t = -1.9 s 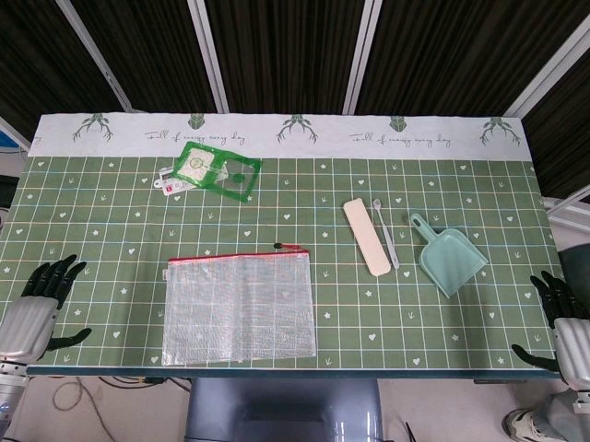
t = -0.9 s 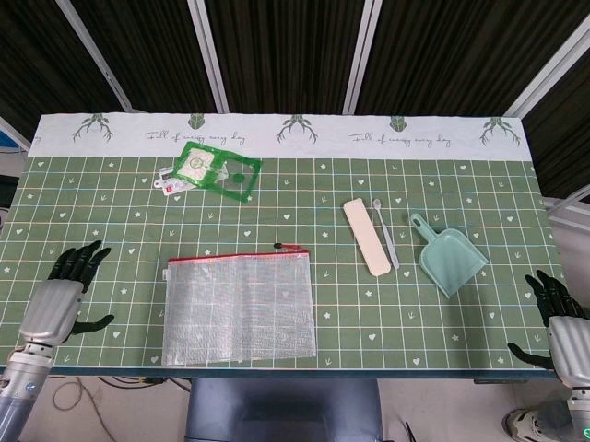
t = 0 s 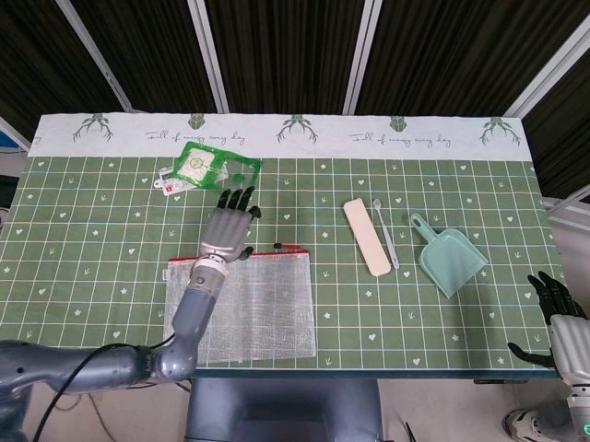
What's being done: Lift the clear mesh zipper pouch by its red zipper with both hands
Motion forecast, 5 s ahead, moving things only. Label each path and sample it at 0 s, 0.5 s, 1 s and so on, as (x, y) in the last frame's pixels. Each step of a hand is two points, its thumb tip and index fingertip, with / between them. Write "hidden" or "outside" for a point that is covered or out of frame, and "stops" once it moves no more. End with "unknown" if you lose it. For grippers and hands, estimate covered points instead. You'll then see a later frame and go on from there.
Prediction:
clear mesh pouch with red zipper: (240, 308) (240, 308) (240, 308) (240, 308) (240, 308) (240, 308) (240, 307) (243, 302) (261, 288) (275, 285) (278, 284)
left robot hand: (252, 249)/(258, 216) (277, 246)/(285, 224) (284, 247)/(288, 231) (285, 247)/(288, 236) (286, 246)/(288, 241) (286, 246)/(288, 242) (291, 243)/(292, 239) (302, 235)/(303, 230) (316, 224)/(318, 218) (328, 226)/(330, 219) (329, 225)/(331, 219)
right robot hand: (508, 344)/(528, 275) (510, 343)/(532, 275) (511, 343)/(535, 275) (512, 343)/(537, 275) (513, 343)/(537, 274) (511, 343)/(536, 275) (510, 344)/(535, 276) (504, 344)/(528, 276) (471, 328)/(496, 264) (399, 287)/(415, 242) (340, 264)/(350, 236)

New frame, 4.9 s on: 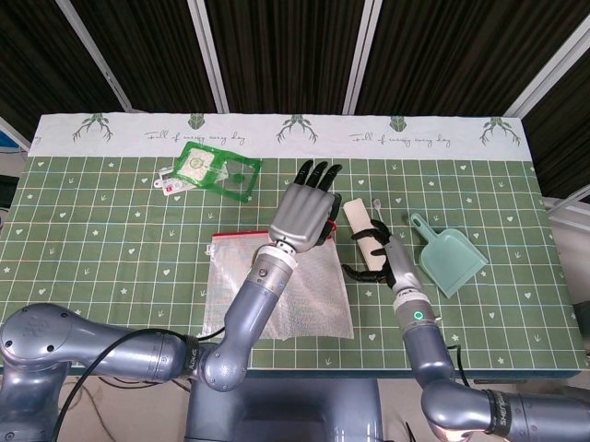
clear mesh pouch with red zipper: (277, 285) (280, 282) (281, 281) (281, 280) (282, 277) (282, 277) (288, 275) (299, 265) (301, 243) (301, 226) (309, 220)
left robot hand: (329, 226)/(331, 220) (327, 222)/(329, 217) (325, 219)/(328, 214) (325, 218)/(327, 213) (323, 217)/(326, 212) (315, 217)/(318, 212) (294, 217)/(296, 213) (272, 215)/(274, 210) (234, 204)/(236, 199) (189, 194)/(190, 190) (183, 197)/(184, 192)
right robot hand: (343, 266)/(352, 238) (327, 253)/(339, 229) (315, 242)/(328, 224) (321, 238)/(327, 229) (323, 236)/(327, 230) (323, 234)/(327, 229) (324, 229)/(329, 224) (332, 216)/(336, 211) (354, 201)/(360, 197) (378, 192)/(384, 189) (388, 189)/(395, 185)

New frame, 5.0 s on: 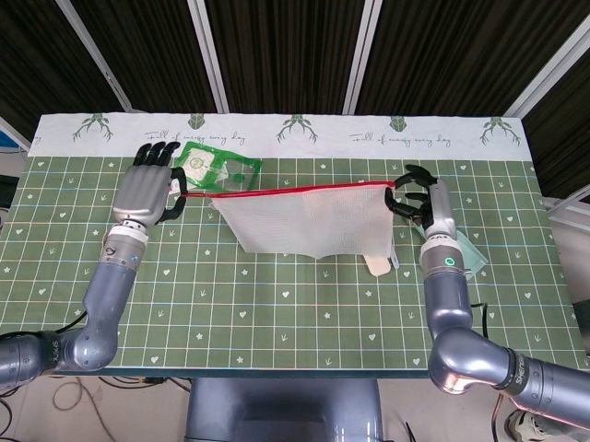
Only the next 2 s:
clear mesh pouch with red zipper: (309, 220) (313, 227) (313, 232) stops
left robot hand: (183, 197)/(184, 192) (187, 207)/(187, 192) (182, 234)/(186, 192) (165, 268)/(171, 204) (113, 317)/(119, 250)
right robot hand: (388, 189)/(395, 185) (385, 197)/(389, 177) (399, 225)/(419, 180) (423, 260)/(452, 194) (476, 314)/(485, 242)

